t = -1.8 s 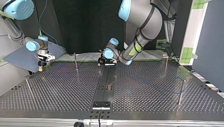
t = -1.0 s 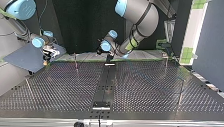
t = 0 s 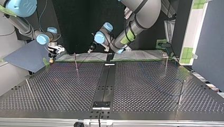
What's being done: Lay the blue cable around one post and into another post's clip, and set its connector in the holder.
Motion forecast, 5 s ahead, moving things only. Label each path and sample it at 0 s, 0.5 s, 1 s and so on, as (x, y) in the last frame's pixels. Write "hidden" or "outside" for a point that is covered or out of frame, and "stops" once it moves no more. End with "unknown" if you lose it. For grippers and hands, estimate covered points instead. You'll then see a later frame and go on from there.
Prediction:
robot's left gripper: (90, 50) (85, 45) (85, 46) (86, 46) (87, 47) (88, 46) (89, 46) (93, 48) (99, 46) (101, 47) (105, 47)

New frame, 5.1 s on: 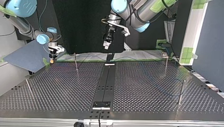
blue cable with connector: (138, 61) (138, 61) (138, 61) (138, 61) (138, 61) (137, 61) (136, 62) (134, 63) (132, 66) (130, 68) (127, 69)
robot's left gripper: (105, 47) (109, 44) (113, 38) (120, 31) (123, 28) (123, 30) (123, 30) (123, 30) (123, 30) (124, 30) (125, 31)
robot's right gripper: (54, 61) (54, 61) (54, 61) (54, 61) (54, 61) (52, 63) (50, 67) (50, 67) (54, 69) (49, 64) (34, 68)

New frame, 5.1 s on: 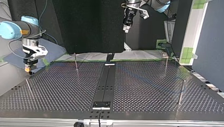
robot's right gripper: (31, 68) (23, 67) (20, 66) (24, 68) (24, 73) (30, 74) (29, 74) (27, 74) stops

